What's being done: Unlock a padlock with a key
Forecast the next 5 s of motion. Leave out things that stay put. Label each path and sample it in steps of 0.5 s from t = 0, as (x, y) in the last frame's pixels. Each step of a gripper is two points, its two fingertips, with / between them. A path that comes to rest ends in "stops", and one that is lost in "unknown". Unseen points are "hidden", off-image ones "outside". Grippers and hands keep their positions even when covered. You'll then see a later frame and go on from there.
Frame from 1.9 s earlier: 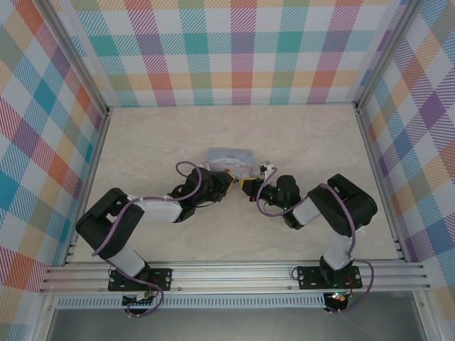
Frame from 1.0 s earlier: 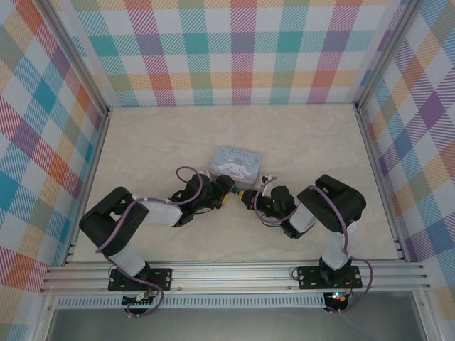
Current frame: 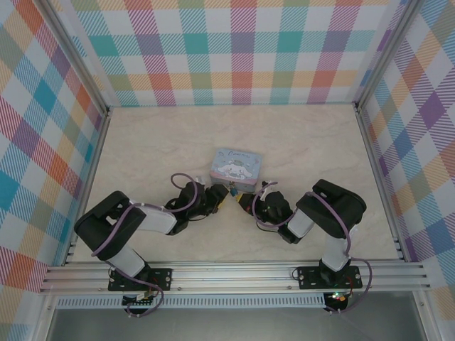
small blue padlock: (233, 191) (234, 191) (234, 191) (235, 188) (235, 184) (233, 179) (233, 178) (233, 177) (233, 177) hidden hidden
small silver key: (237, 197) (237, 197) (237, 197) (238, 194) (238, 191) (237, 185) (237, 184) hidden hidden hidden hidden
robot's left gripper: (224, 194)/(229, 188) (231, 192)/(235, 186) (234, 190)/(236, 186) (233, 188)/(234, 187) (234, 184)/(235, 184) (233, 180)/(233, 179) (233, 178)/(234, 178) (234, 178)/(234, 177) (234, 178)/(234, 177) (233, 177)/(233, 176) (231, 181)/(231, 181)
robot's right gripper: (239, 195)/(240, 196) (239, 195)/(239, 195) (239, 195)/(239, 195) (240, 192)/(245, 195) (243, 174)/(254, 167) (244, 195)/(252, 182) (241, 196)/(246, 184) (238, 190)/(241, 183) (238, 184)/(239, 182) (238, 181)/(238, 181) (236, 191)/(244, 181)

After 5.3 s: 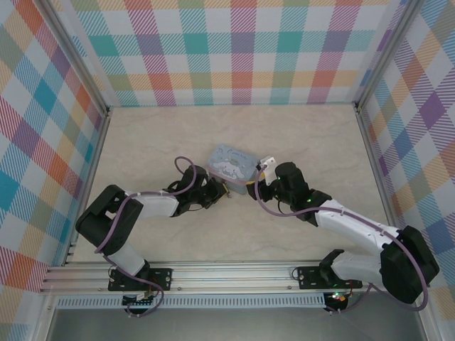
blue cartoon tin box: (233, 168) (231, 169) (231, 169) (231, 169) (230, 168) (228, 168) (222, 162) stops
small silver key: (228, 195) (226, 196) hidden hidden hidden (232, 193) (232, 186) (232, 183) hidden hidden hidden
robot's left gripper: (224, 188)/(225, 188) (222, 188)/(223, 188) (223, 193)/(229, 193) (230, 188)/(236, 188) (226, 177)/(239, 178) (193, 167)/(210, 165) (182, 174)/(198, 170) (187, 166)/(200, 159) (196, 146)/(207, 140) (200, 146)/(211, 139) (200, 146)/(212, 140)
robot's right gripper: (249, 182)/(262, 174) (257, 187)/(270, 181) (261, 192)/(275, 186) (263, 192)/(277, 187) (259, 190)/(279, 185) (240, 168)/(258, 170) (225, 145)/(239, 146) (243, 140)/(263, 137) (226, 192)/(243, 184) (222, 186)/(237, 177) (226, 184)/(233, 180)

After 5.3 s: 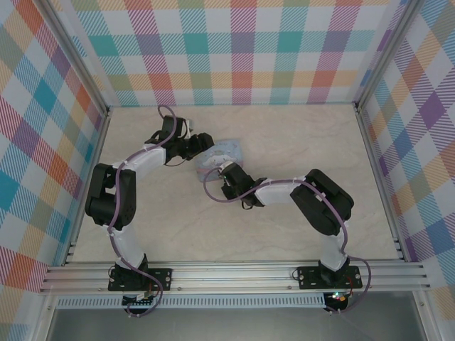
small blue padlock: hidden hidden hidden hidden hidden hidden (240, 177) (241, 173) (243, 166) (256, 164) (256, 197)
robot's left gripper: (200, 147)/(211, 142) (200, 149)/(211, 143) (201, 150)/(212, 145) (201, 150)/(212, 145) (201, 150)/(213, 145) (205, 153)/(216, 148) (209, 157)/(220, 154) (212, 160)/(224, 157) (212, 160)/(224, 156) (202, 162)/(218, 157) (170, 158)/(191, 152)
robot's right gripper: (229, 183)/(230, 182) (229, 183)/(232, 182) (227, 188)/(238, 180) (223, 185)/(233, 176) (229, 178)/(232, 176) (234, 180)/(236, 178) (239, 180)/(240, 179) (239, 175)/(241, 175) (243, 165)/(244, 165) (254, 169)/(256, 169) (254, 201)/(256, 202)

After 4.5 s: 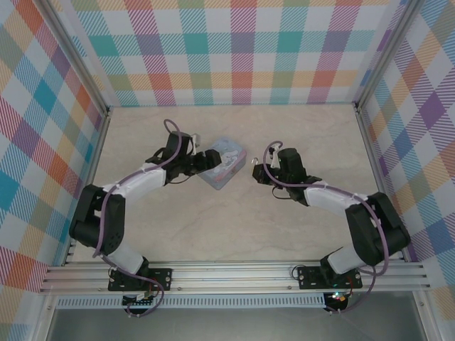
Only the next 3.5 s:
small blue padlock: (256, 164) (256, 197) (255, 212) stops
small silver key: hidden (255, 206) (255, 218) stops
robot's left gripper: (203, 162)/(218, 157) (171, 158)/(191, 151) (165, 166)/(185, 158) (161, 164)/(181, 156) (133, 181)/(156, 169) (129, 178)/(154, 172) (142, 168)/(166, 167) (146, 167)/(169, 166)
robot's right gripper: (254, 169)/(256, 169) (255, 201)/(256, 201) (253, 213)/(257, 214) (258, 198)/(273, 200) (292, 174)/(318, 173) (298, 171)/(323, 169) (302, 166)/(326, 165) (302, 162)/(326, 162)

